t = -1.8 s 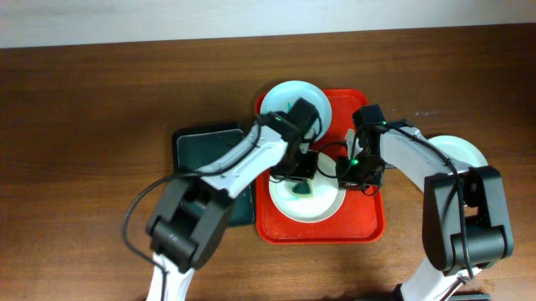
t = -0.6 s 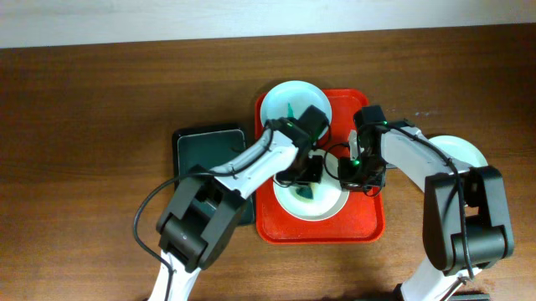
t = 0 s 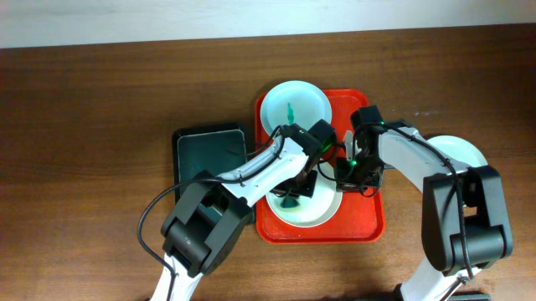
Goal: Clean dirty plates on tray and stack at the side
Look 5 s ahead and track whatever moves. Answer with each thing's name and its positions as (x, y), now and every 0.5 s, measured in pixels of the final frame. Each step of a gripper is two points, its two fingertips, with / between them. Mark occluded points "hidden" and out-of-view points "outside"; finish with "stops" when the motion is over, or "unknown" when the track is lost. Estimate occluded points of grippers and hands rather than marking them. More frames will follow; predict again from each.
white plate: (304, 191) (309, 183) (312, 189) (304, 187) (305, 186) (307, 186) (307, 186) (300, 172) (274, 157) (243, 141) (224, 134)
green and yellow sponge: (291, 196) (285, 176) (313, 197) (283, 186) (263, 172) (219, 159) (210, 175) stops
robot's left gripper: (289, 194)/(289, 194) (288, 175)/(288, 175) (320, 194)/(320, 194) (283, 184)/(283, 184) (266, 165)/(266, 165) (211, 142)/(211, 142) (198, 180)/(226, 177) (127, 173)/(170, 153) (76, 191)/(119, 159) stops
robot's right gripper: (340, 190)/(343, 190) (343, 190)/(345, 190) (345, 190)/(348, 191) (340, 190)/(342, 191) (340, 191)/(343, 191) (342, 190)/(345, 190) (342, 190)/(345, 190) (341, 173)/(341, 173) (289, 139)/(289, 138) (267, 126)/(267, 126) (253, 129)/(253, 129)

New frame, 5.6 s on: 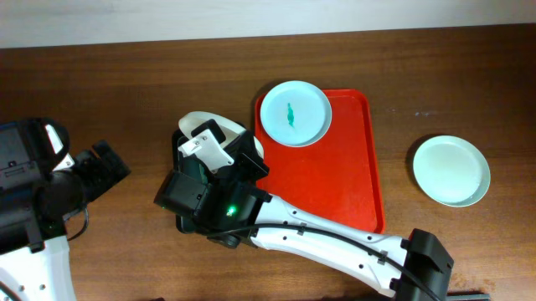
white plate: (221, 140) (223, 141) (224, 141) (224, 141) (224, 141) (253, 134) (370, 127) (459, 180) (451, 168) stops
robot's right gripper: (250, 133)/(250, 133) (251, 134)/(251, 134) (251, 134)/(251, 134) (251, 134)/(251, 134) (251, 134)/(251, 134) (278, 136)/(278, 136) (455, 134)/(455, 134) (481, 192)/(492, 212) (396, 123)/(415, 130) (313, 102)/(339, 98) (328, 109)/(336, 109)

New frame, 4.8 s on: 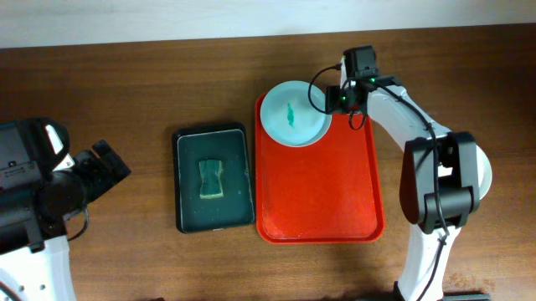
light blue plate: (296, 114) (298, 125) (308, 162) (312, 179) stops
robot's left gripper: (76, 192)/(119, 160) (76, 192)/(119, 160) (76, 192)/(119, 160) (83, 189)/(125, 158) (190, 173)/(207, 170) (216, 193)/(216, 193) (202, 188)/(230, 185) (209, 201)/(217, 200) (206, 182)/(214, 181) (197, 172)/(221, 169) (217, 194)/(217, 194)
robot's right gripper: (329, 103)/(349, 103) (333, 126)/(334, 126) (353, 162)/(353, 162) (348, 166)/(364, 167) (359, 164)/(377, 165) (358, 165)/(376, 166) (358, 165)/(376, 166) (358, 166)/(377, 167) (358, 166)/(377, 167) (358, 168)/(377, 169) (360, 167)/(381, 168)

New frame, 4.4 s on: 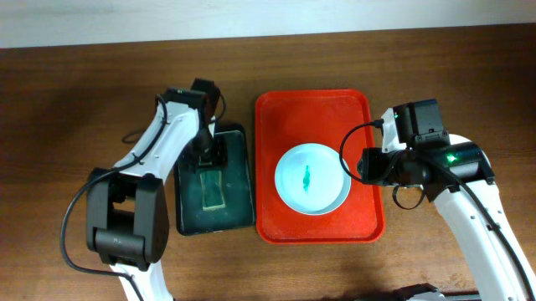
green and yellow sponge: (212, 190) (213, 177) (214, 164) (233, 161) (279, 171) (308, 177) (311, 175) (306, 174) (290, 173) (260, 159) (222, 166)
robot's left gripper: (198, 173)/(222, 171) (215, 193)/(218, 193) (214, 161)/(214, 161) (217, 148)/(217, 148) (285, 141)/(285, 141) (317, 174)/(317, 174) (288, 163)/(288, 163) (325, 173)/(325, 173) (276, 167)/(276, 167) (262, 151)/(262, 151) (221, 157)/(221, 157)
robot's right gripper: (358, 168)/(377, 169) (358, 168)/(378, 169) (356, 168)/(373, 170) (348, 176)/(360, 179) (346, 176)/(347, 176) (347, 177)/(347, 177) stops

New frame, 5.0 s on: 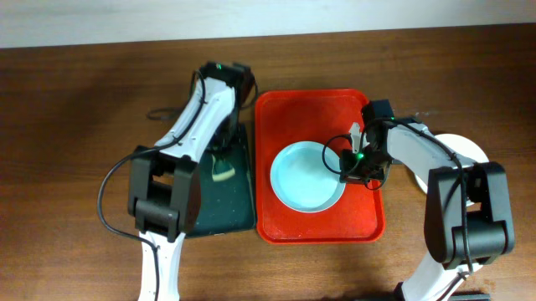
light blue plate: (307, 176) (309, 178) (310, 166) (241, 155) (225, 146) (219, 145) (219, 146) (278, 139) (376, 129) (456, 136) (455, 169)
robot's left gripper: (221, 157)/(221, 157) (202, 166)/(233, 166) (105, 164)/(152, 142) (86, 177)/(133, 150) stops
robot's right gripper: (344, 180)/(344, 180) (342, 177)/(348, 178) (348, 169)/(348, 169) (281, 143)/(281, 143) (258, 132)/(258, 132) (248, 138)/(249, 138) (249, 138)/(250, 137) (259, 137)/(259, 137) (346, 106)/(346, 106) (489, 180)/(489, 180) (467, 184)/(475, 201)

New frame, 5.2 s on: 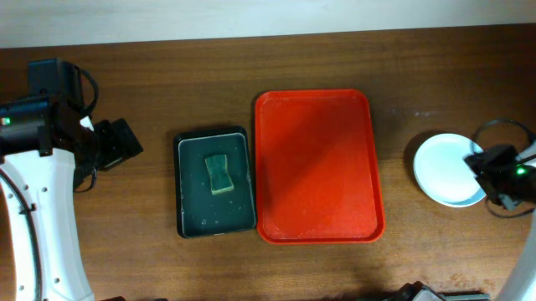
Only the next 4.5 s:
robot's left gripper: (86, 177)/(133, 150) (86, 177)/(133, 150) (86, 177)/(133, 150) (86, 177)/(133, 150) (86, 177)/(133, 150) (90, 174)/(138, 149) (87, 155)/(137, 133) (114, 193)/(155, 181) (133, 198)/(170, 187) (133, 198)/(170, 187)
robot's right gripper: (463, 158)/(474, 174) (359, 199)/(399, 186) (370, 196)/(420, 166) (349, 193)/(391, 173) (347, 195)/(387, 175) stops

